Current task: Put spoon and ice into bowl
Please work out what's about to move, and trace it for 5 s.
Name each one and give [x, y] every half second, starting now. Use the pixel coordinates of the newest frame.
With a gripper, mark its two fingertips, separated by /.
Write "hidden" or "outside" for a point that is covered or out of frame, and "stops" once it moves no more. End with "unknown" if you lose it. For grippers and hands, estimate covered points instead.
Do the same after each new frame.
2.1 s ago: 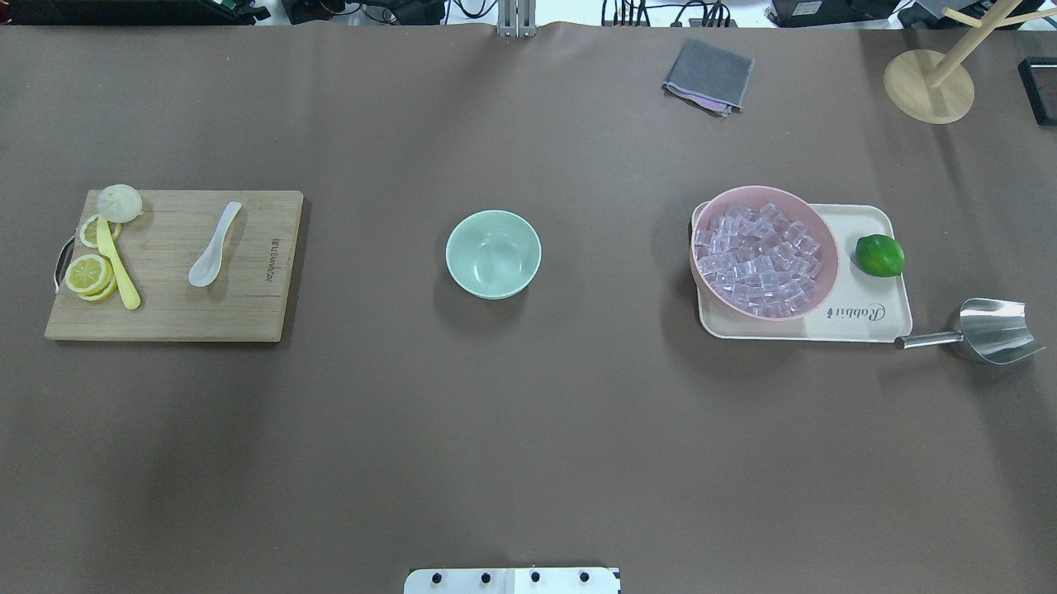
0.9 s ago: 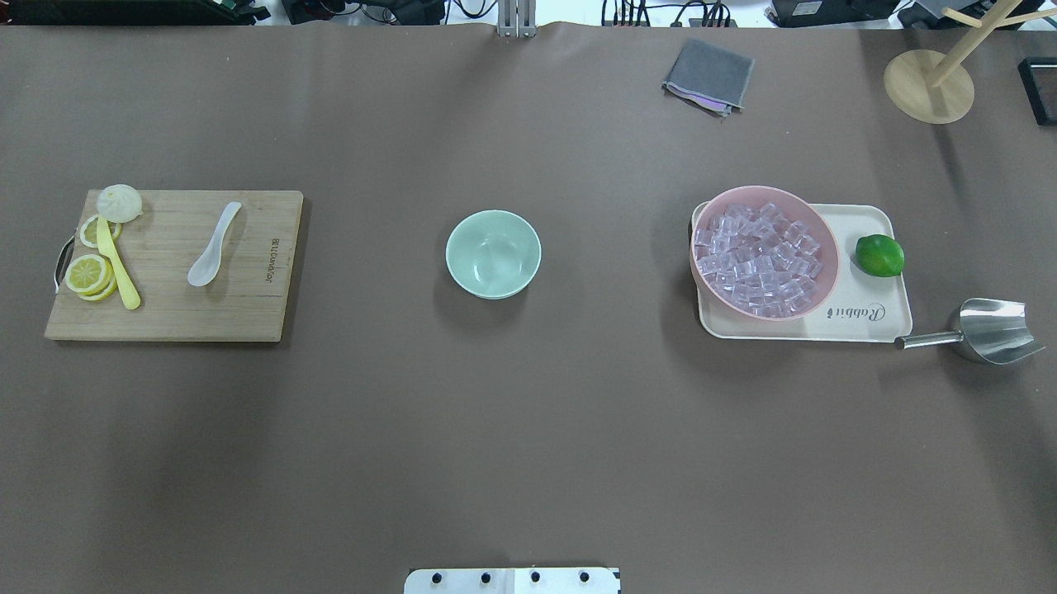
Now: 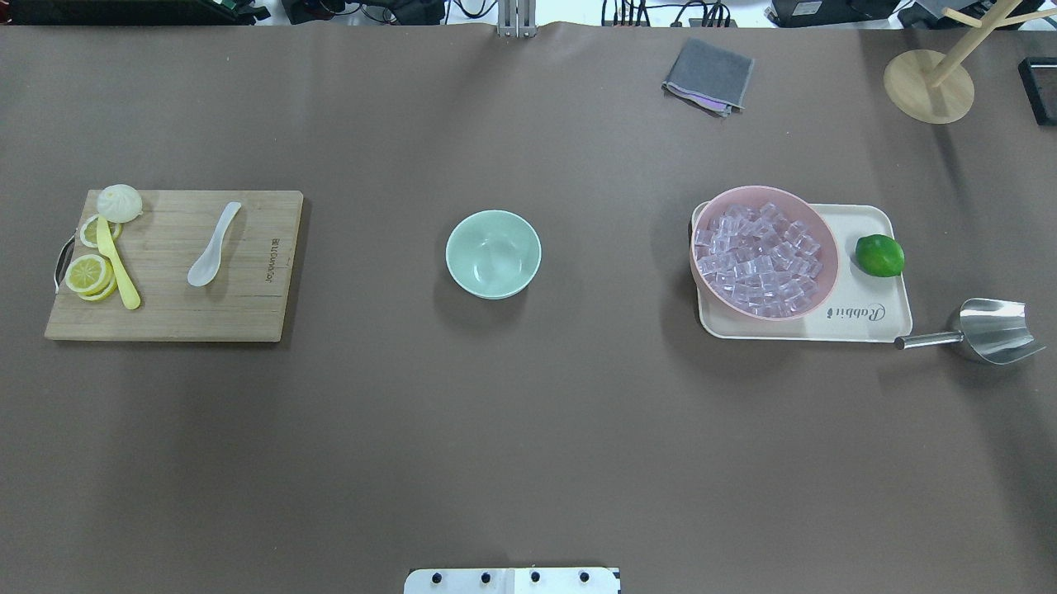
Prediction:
white ceramic spoon: [213, 248] [213, 248] [213, 248] [213, 248] [213, 248] [213, 248] [213, 248] [241, 235] [313, 227] [396, 234] [467, 244]
robot's left gripper: outside outside [56, 169]/[107, 185] [142, 207]/[200, 215] [175, 220]/[232, 228] [202, 224]/[240, 231] [218, 226]/[233, 229] [235, 216]/[245, 217] [322, 198]/[332, 195] [404, 210]/[413, 205] [460, 221]/[469, 215]
robot's right gripper: outside outside [934, 185]/[996, 181] [820, 209]/[884, 212] [796, 221]/[861, 224] [795, 221]/[860, 224] [794, 221]/[859, 224] [793, 221]/[858, 224] [778, 219]/[843, 223] [745, 210]/[809, 221] [723, 216]/[787, 229]

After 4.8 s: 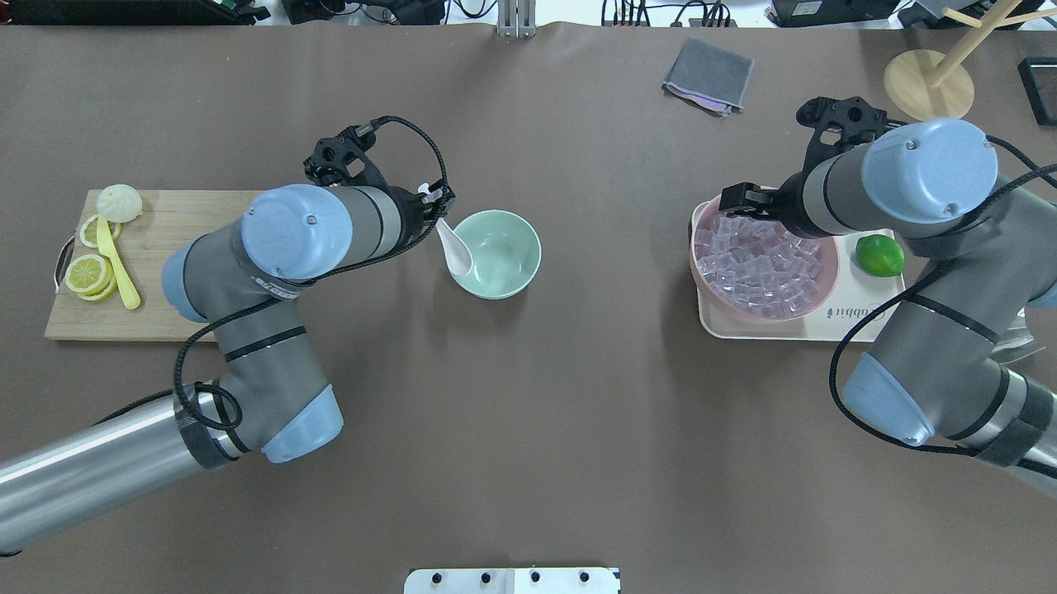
white ceramic spoon: [451, 241] [489, 249] stops
robot's left gripper: [445, 218]/[454, 212] [465, 226]/[485, 213] [389, 237]/[448, 221] [263, 208]/[322, 207] [245, 207]/[304, 208] stops
robot's right gripper: [728, 213]/[791, 226] [720, 220]/[784, 233] [722, 224]/[782, 234] [741, 234]/[792, 241] [739, 240]/[782, 245] [757, 247]/[799, 251] [767, 266]/[810, 267] [760, 275]/[803, 275] [757, 279]/[800, 278] [762, 284]/[805, 282] [761, 287]/[804, 285]

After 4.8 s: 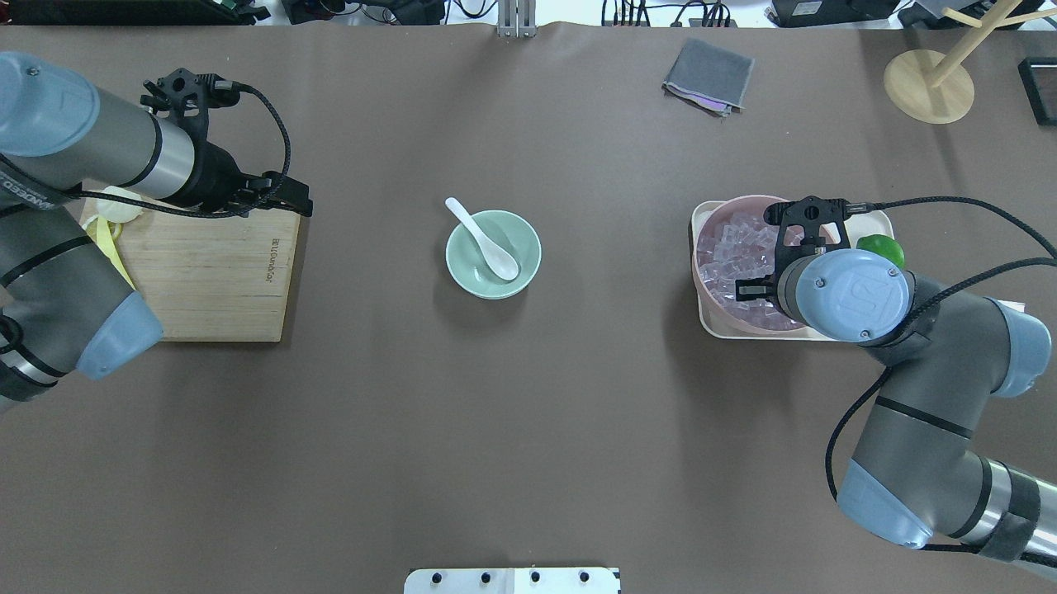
clear ice cube: [740, 295] [738, 295] [737, 297] [737, 297] [737, 270] [704, 238] [654, 207] [585, 207] [550, 213] hidden hidden
robot's left gripper: [251, 210]/[309, 210] [252, 210]/[310, 210] [252, 210]/[310, 211] [252, 211]/[309, 211] [252, 211]/[309, 211] [231, 199]/[289, 204] [103, 136]/[164, 158] outside outside outside outside
robot's right gripper: [761, 286]/[804, 284] [762, 288]/[801, 286] [764, 291]/[798, 289] [767, 295]/[790, 293] [769, 273]/[787, 272] [732, 234]/[750, 232] [675, 208]/[693, 207] [613, 214]/[631, 214] [552, 232]/[570, 232] [506, 262]/[522, 262] [479, 271]/[531, 273]

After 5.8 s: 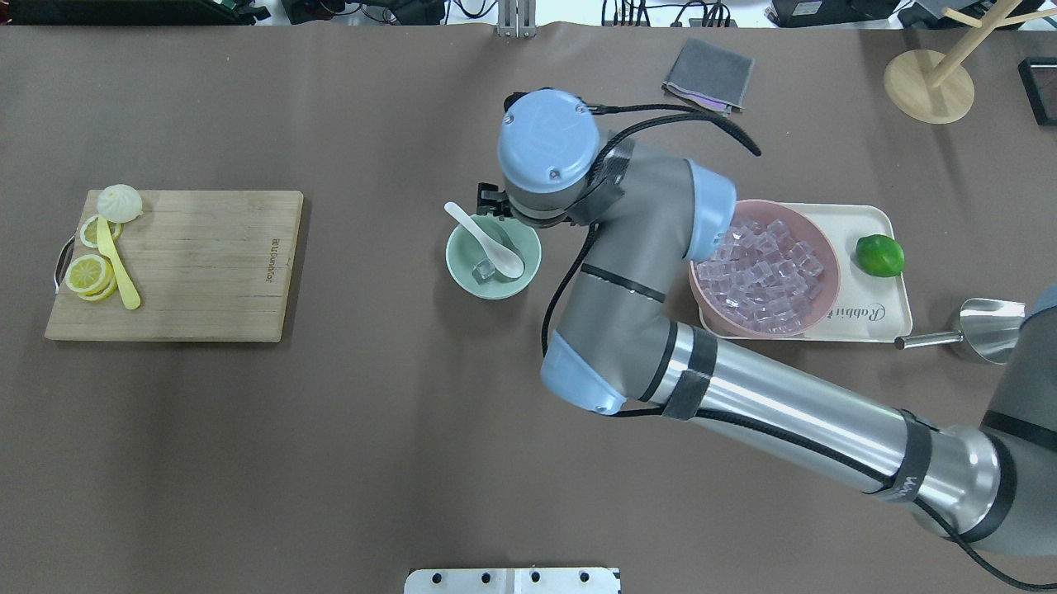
robot's right gripper: [515, 211]/[580, 215] [628, 164]/[694, 162] [811, 140]/[878, 127] [1000, 152]/outside outside outside outside outside stops

